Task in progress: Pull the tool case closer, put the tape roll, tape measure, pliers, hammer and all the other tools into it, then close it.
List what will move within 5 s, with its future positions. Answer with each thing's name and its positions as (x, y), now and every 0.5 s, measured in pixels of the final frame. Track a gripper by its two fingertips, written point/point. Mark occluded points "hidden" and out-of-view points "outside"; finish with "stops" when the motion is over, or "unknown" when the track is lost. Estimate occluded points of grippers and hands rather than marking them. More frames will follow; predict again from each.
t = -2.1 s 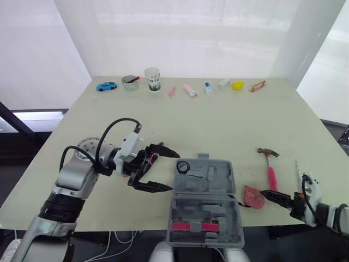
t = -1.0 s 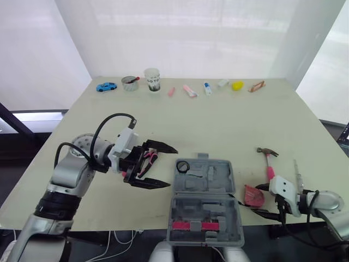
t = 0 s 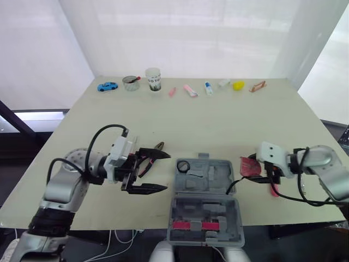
pink tape measure: (250, 167) (229, 164) (224, 168) (221, 169) (221, 168) (221, 168) (220, 169) stops
left gripper: (171, 157)/(168, 188) (156, 151)/(158, 180) (150, 150)/(154, 178) (148, 150)/(153, 177) (150, 149)/(154, 177) (151, 149)/(155, 176) (151, 148)/(155, 175) (152, 149)/(156, 176) (150, 153)/(155, 178) (127, 154)/(140, 171) (106, 167)/(123, 179)
right gripper: (247, 158)/(244, 177) (226, 156)/(223, 174) (221, 161)/(220, 177) (224, 159)/(223, 177) (222, 156)/(220, 168) (218, 158)/(216, 165) (219, 162)/(217, 169) (218, 164)/(217, 172) (220, 165)/(217, 172) (252, 160)/(246, 166) (291, 175)/(277, 181)

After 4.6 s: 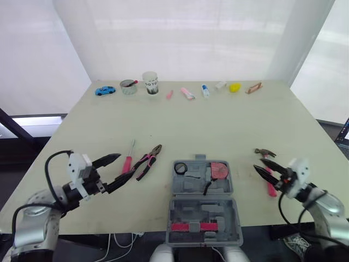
pink and black pliers: (146, 163) (146, 163) (146, 163) (146, 163) (146, 162) (151, 160) (165, 153) (178, 147) (187, 145) (187, 149) (187, 151)
left gripper: (121, 154)/(136, 170) (102, 170)/(120, 182) (89, 177)/(110, 185) (114, 154)/(131, 164) (140, 149)/(153, 160) (153, 152)/(159, 161) (166, 146)/(170, 158) (180, 141)/(180, 154) (189, 139)/(187, 154) (192, 143)/(190, 158) (194, 145)/(191, 161)
right gripper: (260, 159)/(253, 165) (299, 179)/(282, 185) (318, 185)/(297, 193) (271, 151)/(260, 171) (246, 143)/(240, 168) (238, 141)/(232, 166) (230, 139)/(224, 163) (223, 137)/(216, 160) (214, 137)/(208, 161) (204, 143)/(200, 168) (198, 146)/(196, 172)

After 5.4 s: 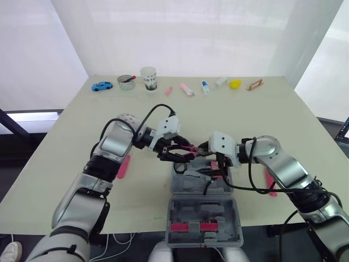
pink and black pliers: (187, 151) (189, 154) (197, 157) (208, 162) (211, 170) (200, 177) (193, 181) stops
left gripper: (193, 146)/(190, 162) (195, 149)/(191, 164) (182, 147)/(180, 166) (162, 150)/(159, 174) (145, 157)/(140, 184) (147, 158)/(141, 186) (148, 159)/(143, 186) (149, 159)/(144, 186) (150, 158)/(145, 186) (150, 157)/(146, 185) (151, 156)/(148, 183)
right gripper: (197, 146)/(196, 171) (199, 151)/(197, 159) (210, 153)/(208, 163) (222, 158)/(221, 167) (223, 165)/(222, 174) (209, 170)/(208, 179) (203, 174)/(203, 184) (203, 179)/(204, 188) (200, 177)/(201, 184) (198, 175)/(198, 180) (197, 172)/(197, 175)

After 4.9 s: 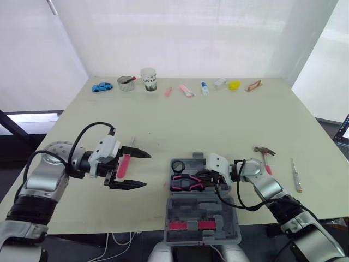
left gripper: (151, 157)/(147, 184) (152, 156)/(151, 181) (154, 154)/(155, 179) (155, 153)/(159, 176) (124, 167)/(135, 183) (98, 180)/(114, 193) (97, 189)/(110, 199) (127, 194)/(130, 198) (144, 197)/(144, 199) (153, 198)/(153, 200) (160, 199)/(160, 201)
right gripper: (196, 174)/(196, 177) (201, 167)/(201, 170) (206, 160)/(206, 163) (210, 154)/(210, 156) (276, 167)/(262, 174) (310, 187)/(289, 194) (309, 196)/(291, 201) (268, 191)/(262, 195) (244, 191)/(243, 194) (231, 194)/(231, 196) (229, 194)/(229, 196)

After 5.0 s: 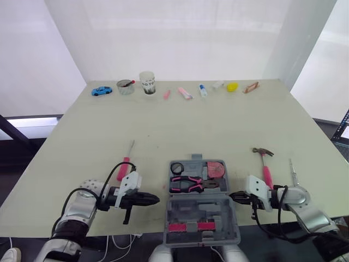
pink tape measure: (216, 170) (216, 170) (216, 169) (215, 165) (216, 160) (214, 156) (215, 155) stops
pink and black pliers: (194, 185) (194, 185) (194, 184) (194, 180) (195, 173) (194, 168) (194, 167) stops
grey tool case: (201, 203) (202, 203) (202, 202) (202, 198) (201, 190) (200, 183) (200, 181) stops
left gripper: (160, 199)/(160, 201) (168, 197)/(168, 199) (173, 195)/(173, 197) (173, 192)/(173, 194) (174, 183)/(174, 185) (174, 177)/(174, 180) (175, 175)/(175, 177) stops
right gripper: (229, 194)/(229, 196) (227, 194)/(227, 196) (226, 193)/(226, 195) (226, 188)/(226, 190) (225, 182)/(225, 185) (222, 176)/(222, 179) (223, 176)/(223, 178) (223, 175)/(223, 177) stops

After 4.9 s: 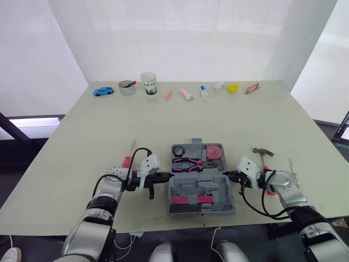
left gripper: (174, 174)/(174, 176) (175, 174)/(175, 176) (175, 174)/(175, 176) (175, 174)/(175, 176) (176, 174)/(176, 176) (144, 171)/(150, 177) (111, 172)/(125, 180) (89, 180)/(108, 190) (119, 165)/(131, 184) (155, 155)/(157, 183) (164, 152)/(163, 183)
right gripper: (222, 172)/(222, 175) (223, 172)/(223, 175) (224, 172)/(224, 175) (227, 172)/(227, 175) (229, 172)/(229, 175) (262, 172)/(256, 175) (297, 176)/(283, 179) (327, 192)/(302, 194) (315, 178)/(292, 180) (299, 170)/(281, 171) (294, 172)/(287, 174)

